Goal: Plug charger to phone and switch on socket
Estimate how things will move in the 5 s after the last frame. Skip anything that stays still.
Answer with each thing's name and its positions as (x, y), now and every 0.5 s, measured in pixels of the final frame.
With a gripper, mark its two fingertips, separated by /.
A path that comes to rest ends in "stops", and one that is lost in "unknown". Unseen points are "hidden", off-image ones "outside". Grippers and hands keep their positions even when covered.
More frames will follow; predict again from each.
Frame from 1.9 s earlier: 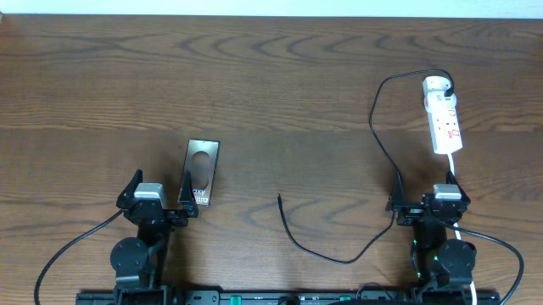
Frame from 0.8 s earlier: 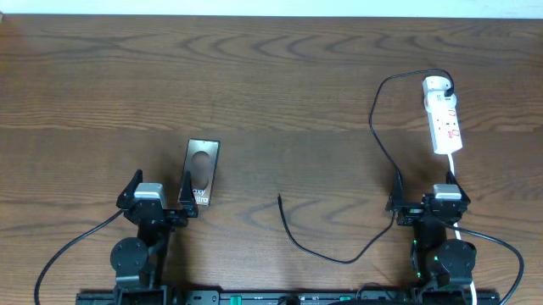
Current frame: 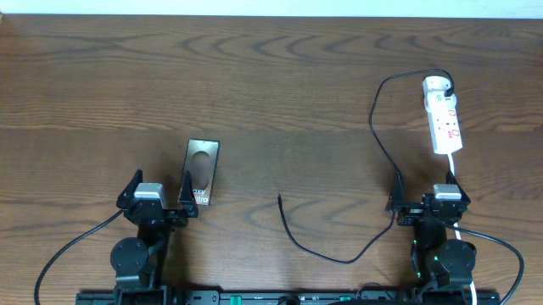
robot's left gripper: (146, 172)/(188, 174) (146, 172)/(188, 174) (146, 172)/(188, 174) (146, 172)/(188, 174) (142, 168)/(186, 170) (121, 117)/(171, 115) (140, 126)/(183, 121) (155, 139)/(183, 135) (149, 138)/(192, 134) (164, 144)/(204, 145) (166, 153)/(206, 156)

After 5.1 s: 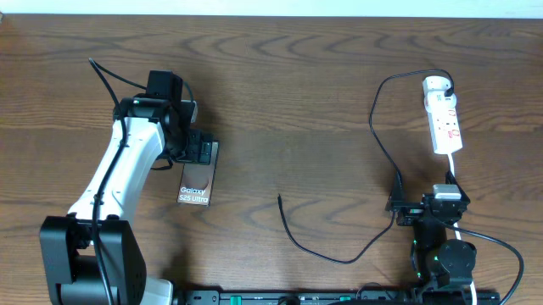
robot's left gripper: (166, 153)/(206, 156) (172, 159)/(210, 162) (180, 162)/(218, 167) (181, 168)/(218, 172) (182, 166)/(219, 171) (182, 170)/(218, 176) stops

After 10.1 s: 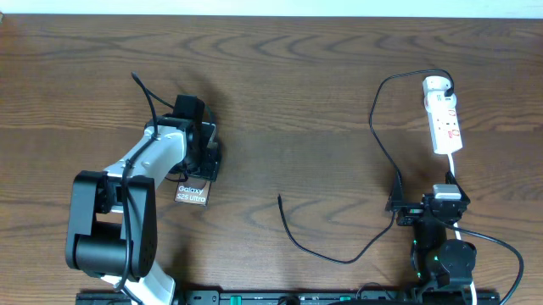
Galaxy smartphone: (196, 171) (196, 171) (196, 172) (197, 170) (207, 154) (227, 126) (238, 112) (239, 112) (241, 112) (243, 113) (234, 125)
robot's left gripper: (186, 169)/(213, 175) (186, 169)/(213, 175) (186, 170)/(213, 175) (183, 164)/(211, 170) (196, 154)/(224, 157) (224, 130)/(246, 121) (233, 123)/(237, 92) (239, 126)/(233, 92) (243, 130)/(236, 96) (247, 132)/(241, 97) (235, 138)/(229, 105)

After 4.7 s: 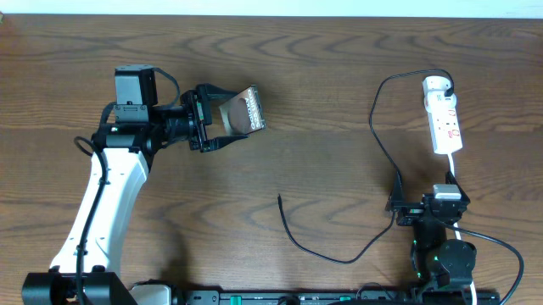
Galaxy smartphone: (242, 113) (227, 136) (221, 150) (215, 160) (215, 160) (214, 160) (214, 160) (219, 158) (227, 157) stops
robot's left gripper: (244, 130)/(237, 95) (224, 155)/(220, 123) (207, 174)/(205, 143) (208, 177)/(207, 145) (206, 176)/(206, 145) (205, 176)/(204, 145) (204, 176)/(202, 145) (211, 176)/(208, 145) (217, 174)/(214, 143) stops
robot's right gripper: (398, 172)/(446, 173) (398, 172)/(446, 173) (398, 172)/(446, 172) (384, 166)/(422, 166) (329, 107)/(343, 100) (278, 119)/(283, 126) (233, 146)/(245, 149) (220, 157)/(234, 158) (218, 159)/(230, 159) (221, 159)/(229, 159) (224, 163)/(231, 164)

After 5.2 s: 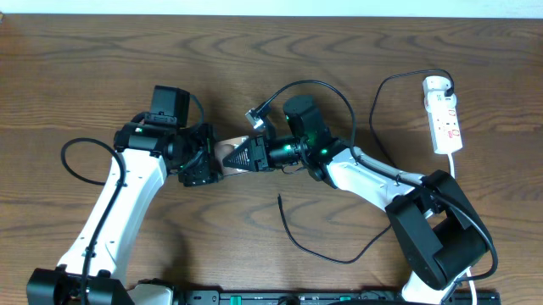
Galaxy smartphone: (228, 157) (234, 158) (234, 158) (235, 158) (238, 154) (254, 118) (273, 58) (255, 54) (244, 68) (242, 70) (240, 72)
robot's left gripper: (219, 174)/(216, 143) (223, 176)/(221, 144) (223, 176)/(222, 144) (223, 176)/(222, 145) (225, 179)/(225, 139) (220, 140)/(224, 99) (217, 78)/(231, 49) (225, 69)/(237, 42) (222, 55)/(231, 30) (210, 53)/(216, 28) (210, 48)/(213, 36)
robot's right gripper: (224, 163)/(231, 164) (227, 164)/(232, 165) (227, 166)/(228, 166) (228, 166)/(228, 166) (229, 165)/(229, 165) (268, 119)/(268, 120) (278, 64)/(278, 64) (261, 62)/(261, 63) (244, 74)/(244, 75) (242, 77)/(241, 77) (241, 79)/(241, 80)

